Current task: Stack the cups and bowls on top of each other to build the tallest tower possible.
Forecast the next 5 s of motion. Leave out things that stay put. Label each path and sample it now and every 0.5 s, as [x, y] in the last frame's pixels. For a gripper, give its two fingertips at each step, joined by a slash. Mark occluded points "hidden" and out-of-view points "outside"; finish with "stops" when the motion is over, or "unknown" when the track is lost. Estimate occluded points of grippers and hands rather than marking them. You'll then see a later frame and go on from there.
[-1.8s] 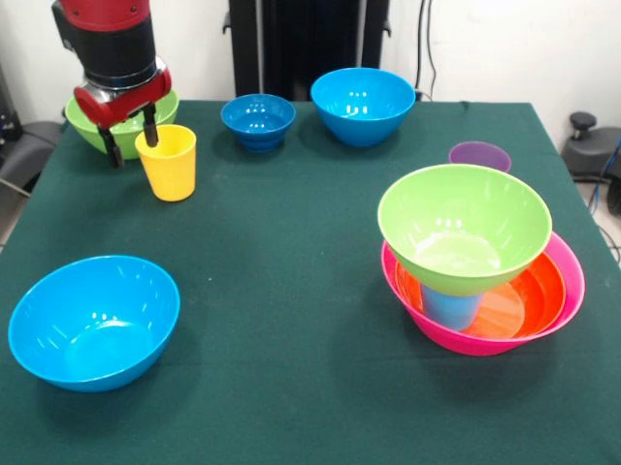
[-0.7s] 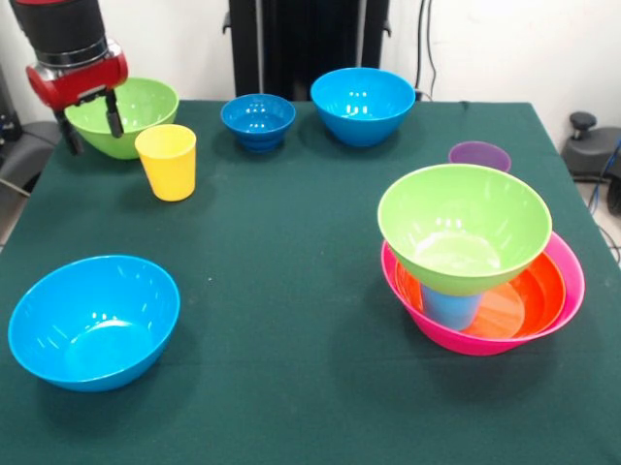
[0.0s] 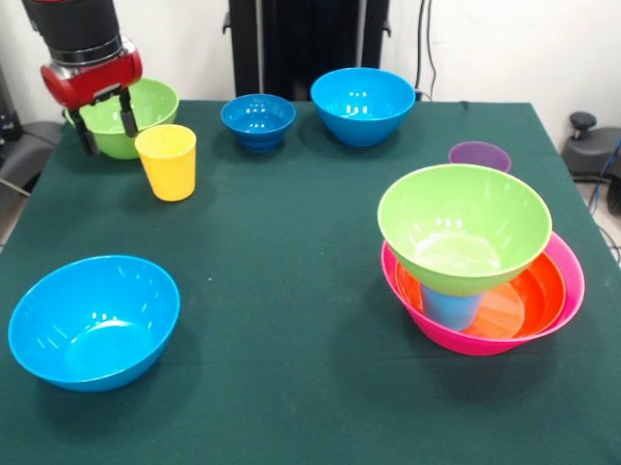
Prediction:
yellow cup: [168, 162] [168, 162] [168, 162] [166, 164] [164, 166] [162, 167] [171, 168] [176, 164] [195, 146] [253, 119] [324, 89]
gripper: [133, 138]/[105, 152] [142, 141]/[114, 155] [165, 156]/[139, 171] [182, 164]/[157, 179] [180, 163]/[155, 179] [184, 168]/[160, 183] [182, 185]/[162, 198] [167, 192]/[167, 192] [176, 172]/[176, 172] [236, 149]/[236, 149] [314, 121]/[314, 121]

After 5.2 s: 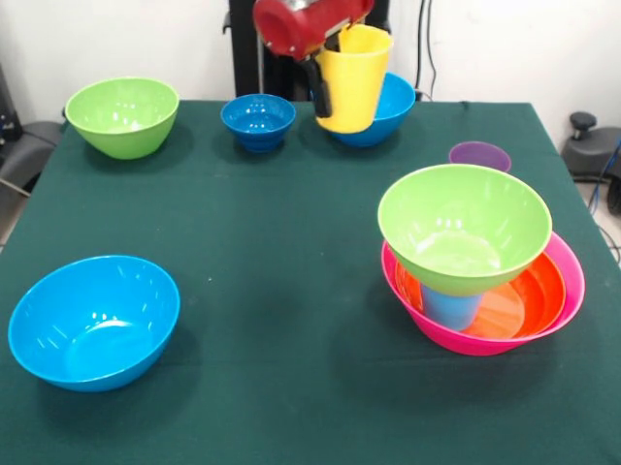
yellow cup: [351, 77] [367, 79] [405, 111] [463, 173] [464, 228] [430, 223] [427, 199] [461, 164] [485, 170] [475, 179] [451, 179]
green bowl: [465, 229] [465, 229] [465, 229] [465, 229] [465, 230] [439, 248] [436, 247] [423, 237] [411, 222] [413, 212] [415, 207]
light blue cup: [452, 290] [452, 290] [452, 290] [452, 290] [452, 290] [447, 294] [446, 294] [441, 289] [436, 279] [435, 270] [436, 266]
gripper: [335, 111]/[335, 111] [347, 105]/[347, 105] [379, 144]/[379, 144] [436, 201]/[436, 201] [443, 271]/[443, 271] [407, 261]/[407, 261] [405, 225]/[405, 225] [433, 200]/[433, 200] [455, 205]/[455, 205] [445, 215]/[445, 215] [424, 215]/[424, 215]

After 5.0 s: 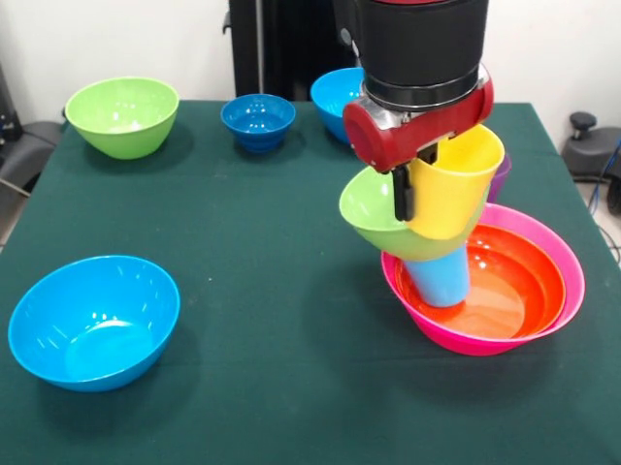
yellow cup: [451, 179] [449, 164] [447, 136] [429, 124] [419, 151] [430, 169] [445, 178] [451, 178] [454, 185] [460, 206] [476, 235]
green bowl: [415, 207] [415, 208] [414, 208] [413, 210] [413, 215] [413, 213] [430, 198] [457, 192] [450, 203] [427, 222] [465, 233]
light blue cup: [436, 266] [436, 267] [436, 268] [437, 270] [438, 274] [438, 274] [442, 264] [457, 261] [453, 271] [444, 283] [454, 291]
gripper: [424, 215]/[424, 215] [419, 201]/[419, 201] [420, 165]/[420, 165] [404, 154]/[404, 154] [396, 181]/[396, 181] [404, 196]/[404, 196] [424, 202]/[424, 202] [436, 203]/[436, 203] [435, 211]/[435, 211] [438, 238]/[438, 238] [451, 269]/[451, 269]

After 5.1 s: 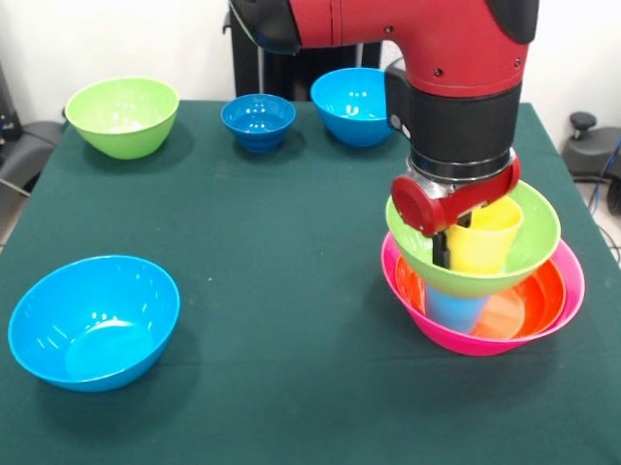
yellow cup: [479, 240] [497, 247] [498, 246] [489, 242] [486, 239] [480, 232] [472, 225] [470, 224] [462, 222] stops
gripper: [455, 274]/[455, 274] [477, 281]/[477, 281] [476, 279]/[476, 279] [460, 276]/[460, 276] [460, 273]/[460, 273] [455, 262]/[455, 262] [446, 254]/[446, 254] [452, 253]/[449, 255] [475, 241]/[441, 260] [482, 230]/[447, 248] [487, 207]/[452, 226]

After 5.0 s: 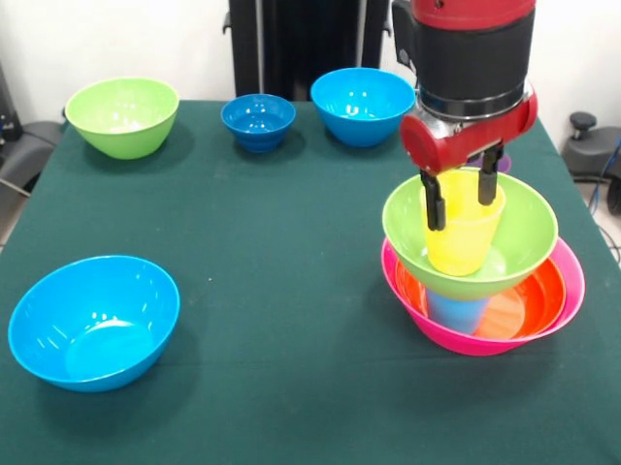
gripper: [487, 207]/[452, 226] [486, 196]/[448, 215] [424, 178]/[385, 194] [285, 130]/[246, 140] [257, 112]/[222, 120] [279, 108]/[248, 117] [304, 98]/[277, 108] [342, 100]/[317, 112] [370, 112]/[348, 125] [364, 116]/[342, 130] [379, 119]/[359, 134]

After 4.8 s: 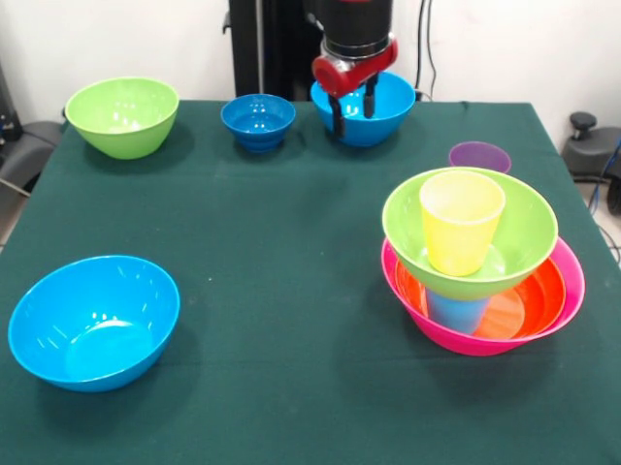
gripper: [370, 118]/[349, 133] [399, 122]/[381, 138] [411, 120]/[394, 138] [407, 120]/[390, 138] [404, 111]/[386, 129] [381, 108]/[362, 126] [345, 110]/[325, 127] [330, 112]/[310, 129] [326, 103]/[306, 121] [332, 99]/[313, 118] [339, 103]/[321, 122]

